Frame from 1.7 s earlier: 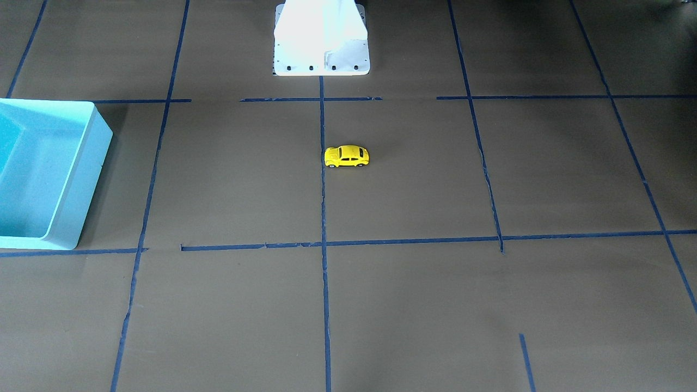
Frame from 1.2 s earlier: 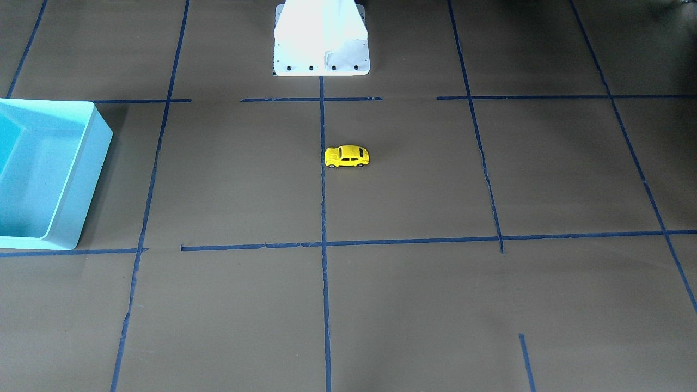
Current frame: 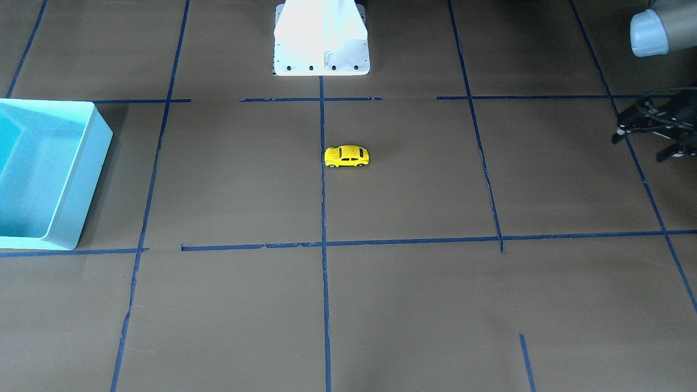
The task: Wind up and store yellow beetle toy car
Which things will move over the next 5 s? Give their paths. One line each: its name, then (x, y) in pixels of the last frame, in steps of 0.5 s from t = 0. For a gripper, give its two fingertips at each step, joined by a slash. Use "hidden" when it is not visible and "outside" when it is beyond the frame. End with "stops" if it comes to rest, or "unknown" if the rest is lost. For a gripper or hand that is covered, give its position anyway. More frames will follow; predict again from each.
robot's left gripper: (653, 158)/(611, 141) (522, 154)/(491, 123) (407, 139)/(388, 104) (340, 127)/(325, 91) (326, 137)/(323, 100) (333, 155)/(336, 121) (331, 167)/(333, 135) (335, 168)/(336, 136) (337, 168)/(338, 138) (338, 171)/(339, 141) (337, 171)/(338, 151)

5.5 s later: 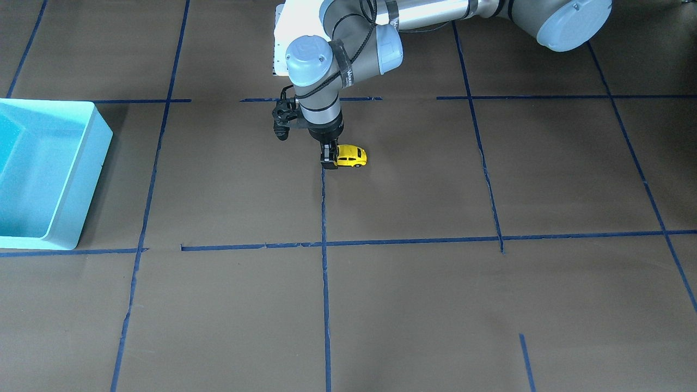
yellow beetle toy car: (345, 156) (333, 162) (322, 169) (317, 173) (318, 175) (318, 177) (323, 179) (329, 181) (335, 182) (342, 182) (349, 183)
robot's left gripper: (334, 169)/(334, 152) (316, 169)/(318, 151) (307, 179)/(308, 161) (307, 187)/(307, 169) (308, 188)/(309, 170) (308, 190)/(309, 172) (309, 191)/(310, 174) (317, 194)/(318, 176) (324, 196)/(324, 178) (331, 196)/(331, 178) (337, 196)/(337, 178)

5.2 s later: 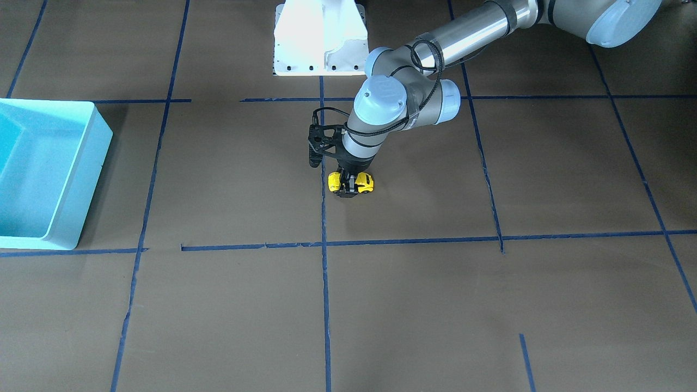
yellow beetle toy car: (351, 183) (358, 182) (366, 180) (374, 179) (380, 177) (386, 175) (390, 173) (347, 174) (250, 180) (154, 185) (126, 190)
robot's left gripper: (340, 196)/(339, 178) (348, 197)/(347, 179) (356, 196)/(355, 178) (365, 192)/(364, 174) (370, 191)/(369, 173) (373, 190)/(372, 172) (381, 186)/(379, 169) (384, 184)/(382, 166) (385, 188)/(383, 159) stops

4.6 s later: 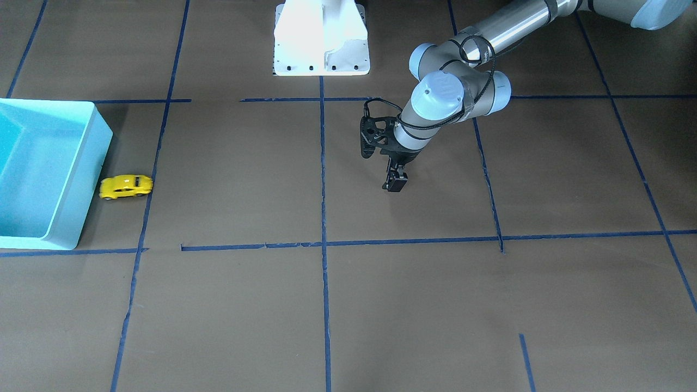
robot's left gripper: (386, 189)/(384, 157) (386, 189)/(384, 157) (395, 195)/(391, 163) (444, 207)/(431, 173) (528, 210)/(502, 176) (607, 199)/(572, 169) (691, 172)/(649, 151) outside outside outside outside
robot's right gripper: outside outside outside outside outside outside outside (13, 154)/outside (61, 156)/(15, 185) (97, 148)/(60, 178) (128, 144)/(103, 177)

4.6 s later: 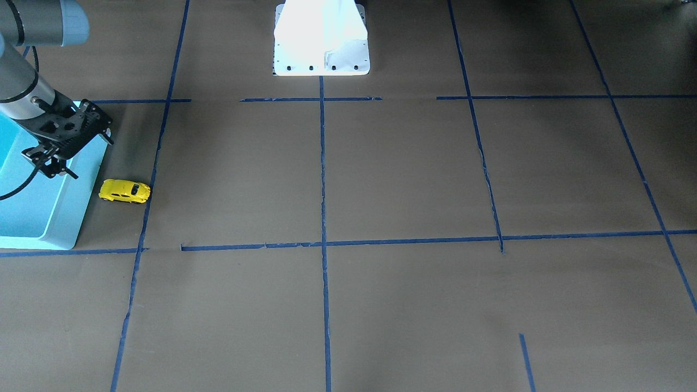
yellow beetle toy car: (125, 192) (125, 192) (125, 192) (125, 192) (125, 192) (125, 192) (125, 192) (122, 189) (92, 164) (62, 140) (47, 145)
robot's right gripper: (111, 144)/(78, 176) (130, 146)/(107, 178) (141, 162)/(123, 195) (136, 170)/(122, 204) (134, 173)/(120, 207) (135, 175)/(122, 207) (136, 181)/(126, 203) (137, 181)/(130, 198) (122, 153)/(114, 170) (66, 125)/(57, 142) (36, 128)/(29, 145)

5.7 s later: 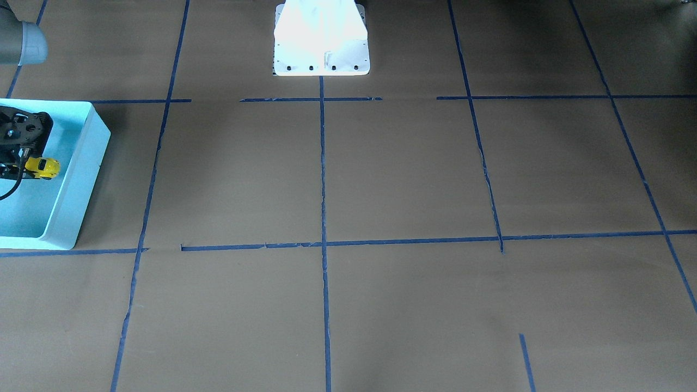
robot's right gripper: (44, 161)/(38, 178) (47, 165)/(40, 182) (47, 167)/(41, 184) (47, 167)/(41, 184) (50, 154)/(37, 188) (25, 133)/(5, 168) outside outside outside outside outside

